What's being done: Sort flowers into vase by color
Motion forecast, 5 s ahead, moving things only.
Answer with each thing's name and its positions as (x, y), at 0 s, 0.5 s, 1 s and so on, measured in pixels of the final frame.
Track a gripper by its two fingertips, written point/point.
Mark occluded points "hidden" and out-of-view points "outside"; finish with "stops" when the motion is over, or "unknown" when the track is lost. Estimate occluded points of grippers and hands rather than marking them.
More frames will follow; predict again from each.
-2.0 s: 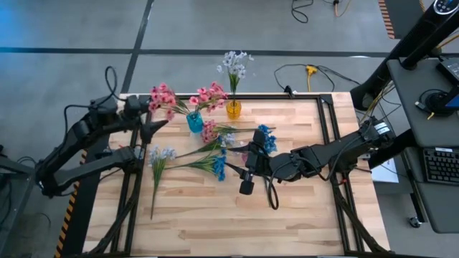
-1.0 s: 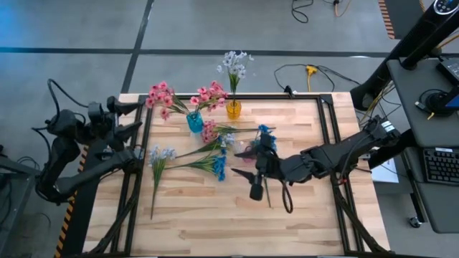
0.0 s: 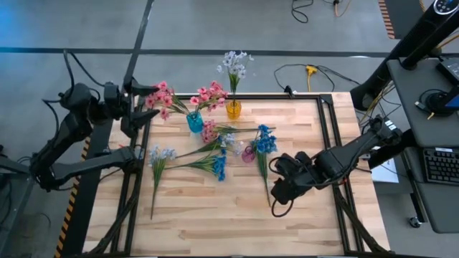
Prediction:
blue flower bunch: (265, 162) (265, 162) (265, 162) (265, 162) (265, 162) (265, 162) (266, 161) (271, 158) (277, 155) (285, 142) (291, 126)
robot's left gripper: (162, 90)/(163, 110) (184, 102)/(183, 123) (192, 129)/(188, 152) (195, 142)/(190, 164) (188, 157)/(179, 179) (191, 164)/(182, 186) (201, 165)/(195, 187) (206, 162)/(203, 184) stops
robot's right gripper: (275, 183)/(281, 175) (277, 179)/(284, 173) (267, 176)/(276, 169) (265, 175)/(274, 168) (260, 174)/(269, 167) (259, 172)/(268, 166) (262, 172)/(266, 169) (269, 169)/(270, 168) (282, 172)/(283, 171) (283, 155)/(284, 155) (290, 139)/(291, 138)

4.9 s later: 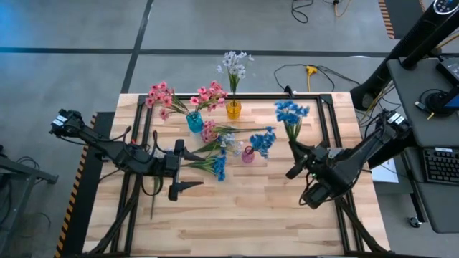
blue flower bunch: (293, 127) (276, 132) (233, 171) (225, 192) (224, 198) (215, 203) (213, 201) (211, 197) (212, 193) (215, 192) (225, 189)
robot's left gripper: (205, 162)/(203, 183) (208, 166)/(206, 187) (211, 169)/(209, 190) (214, 176)/(211, 196) (226, 179)/(224, 199) (233, 183)/(232, 203) (234, 188)/(234, 199) (234, 193)/(234, 194) (234, 194)/(234, 194) (234, 192)/(234, 192) (234, 185)/(234, 185)
robot's right gripper: (289, 141)/(290, 140) (283, 143)/(284, 142) (253, 181)/(253, 179) (239, 192)/(239, 190) (229, 197)/(229, 196) (223, 199)/(223, 198) (221, 196)/(221, 194) (221, 194)/(221, 192) (221, 193)/(221, 191) (222, 194)/(224, 183) (232, 189)/(234, 175)

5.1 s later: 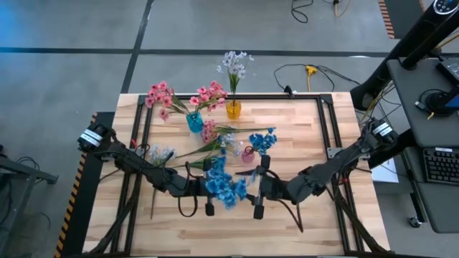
blue flower bunch: (226, 189) (227, 190) (227, 188) (228, 184) (228, 179) (231, 169) (233, 158) (235, 149) (233, 145) (231, 144) (228, 144)
robot's left gripper: (234, 185)/(234, 185) (235, 183)/(235, 183) (235, 181)/(235, 181) (235, 180)/(235, 180) (235, 180)/(235, 181) (234, 175)/(236, 186) (224, 165)/(226, 179) (206, 153)/(208, 167) (199, 148)/(201, 162) stops
robot's right gripper: (233, 189)/(235, 174) (232, 191)/(234, 177) (229, 188)/(231, 174) (229, 183)/(230, 175) (229, 181)/(229, 179) (233, 175)/(233, 174) (240, 164)/(241, 163) (238, 154)/(238, 153) (238, 150)/(239, 149) stops

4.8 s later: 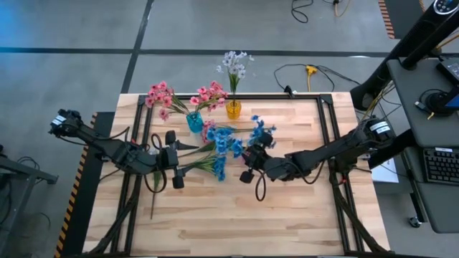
blue flower bunch: (229, 144) (228, 143) (227, 143) (227, 145) (226, 147) (226, 141) (230, 145) (238, 146) (245, 146) stops
robot's left gripper: (199, 148)/(202, 162) (199, 148)/(202, 162) (199, 148)/(201, 162) (199, 149)/(201, 163) (199, 149)/(201, 163) (201, 151)/(203, 165) (202, 152)/(204, 165) (204, 154)/(206, 167) (204, 155)/(206, 168) (196, 174)/(195, 187) (194, 180)/(193, 192)
robot's right gripper: (237, 147)/(237, 147) (237, 146)/(237, 145) (237, 146)/(237, 145) (237, 146)/(238, 145) (236, 148)/(239, 143) (235, 150)/(239, 142) (235, 156)/(241, 146) (237, 162)/(242, 152) (242, 173)/(247, 162) (247, 186)/(250, 173) (248, 189)/(251, 176)

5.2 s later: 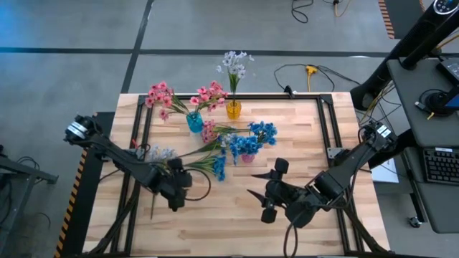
white flower bunch: (158, 171) (158, 171) (158, 171) (158, 171) (161, 171) (162, 168) (166, 167) (182, 174) (199, 181) (205, 195) (210, 209)
robot's left gripper: (187, 177)/(187, 188) (153, 174)/(161, 182) (153, 176)/(159, 182) (152, 178)/(159, 185) (156, 181)/(159, 185) (154, 180)/(154, 180) (153, 172)/(153, 172) (167, 169)/(167, 169) (187, 181)/(187, 181) (203, 195)/(203, 195) (212, 202)/(212, 202)
robot's right gripper: (248, 189)/(252, 176) (249, 188)/(252, 176) (249, 188)/(252, 176) (249, 188)/(252, 176) (249, 188)/(252, 176) (249, 188)/(252, 176) (250, 188)/(253, 176) (250, 188)/(254, 176) (252, 190)/(255, 178) (249, 194)/(252, 183) (229, 207)/(231, 195)

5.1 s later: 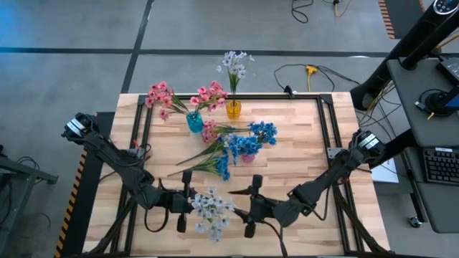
white flower bunch: (212, 212) (214, 207) (217, 203) (219, 202) (219, 199) (227, 192) (248, 148) (269, 105) (290, 61) (284, 48) (275, 59)
robot's left gripper: (213, 203)/(213, 203) (217, 200)/(217, 200) (220, 194)/(220, 195) (221, 195)/(221, 195) (221, 192)/(221, 198) (212, 193)/(211, 205) (198, 175)/(198, 186) (188, 157)/(191, 168) (186, 153)/(190, 164) stops
robot's right gripper: (226, 205)/(229, 193) (220, 208)/(221, 192) (217, 205)/(218, 187) (216, 201)/(217, 188) (216, 197)/(217, 191) (224, 193)/(224, 189) (243, 164)/(243, 163) (263, 105)/(264, 103) (272, 67)/(273, 66) (270, 52)/(271, 51) (263, 67)/(263, 66)

